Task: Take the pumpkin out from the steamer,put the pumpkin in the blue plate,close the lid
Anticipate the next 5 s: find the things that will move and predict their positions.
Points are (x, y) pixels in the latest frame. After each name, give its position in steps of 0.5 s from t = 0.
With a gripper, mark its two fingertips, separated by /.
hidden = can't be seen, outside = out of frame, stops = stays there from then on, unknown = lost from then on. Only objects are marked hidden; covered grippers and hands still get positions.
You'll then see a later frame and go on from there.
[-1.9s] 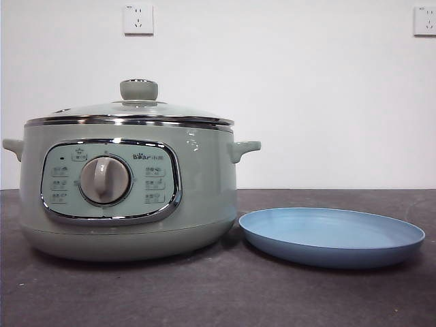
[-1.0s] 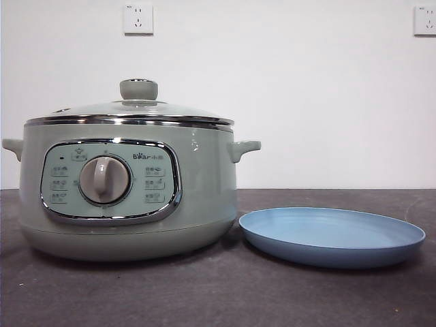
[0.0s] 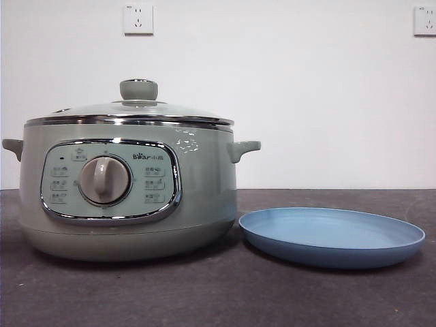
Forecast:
glass lid with knob: (131, 110) (131, 110) (131, 110) (131, 110) (131, 110) (131, 109) (126, 95) (97, 29) hidden hidden hidden
left gripper: outside outside (36, 1)/(75, 0) (94, 33)/(134, 2) (123, 92)/(165, 74) (124, 100)/(163, 89) (127, 99)/(157, 93) outside outside outside outside
right gripper: outside outside (381, 0)/(412, 16) (386, 0)/(417, 26) (386, 0)/(417, 26) (386, 0)/(417, 26) (372, 0)/(405, 27) (305, 0)/(345, 31) (195, 20)/(249, 54) (114, 106)/(179, 127) (121, 112)/(184, 118)

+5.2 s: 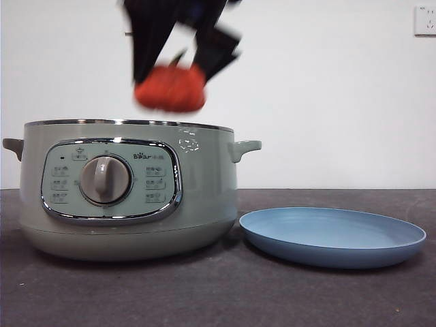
glass lid with knob: hidden (82, 3) (89, 5) (89, 5) (87, 17) (124, 94) (133, 111) stops
orange toy pumpkin: (170, 87) (362, 3) (354, 136) (340, 206) (338, 219) stops
left gripper: outside outside outside outside outside (128, 96)/(159, 92) (124, 97)/(158, 90) (107, 84)/(151, 69) outside (0, 72)/(1, 54) (0, 72)/(1, 53)
right gripper: (138, 82)/(198, 83) outside (316, 137)/(381, 126) (302, 206)/(365, 198) (295, 159)/(362, 162) (309, 75)/(377, 87) (320, 72)/(390, 84) (332, 81)/(403, 92) outside (430, 23)/(435, 37) (430, 24)/(435, 38)

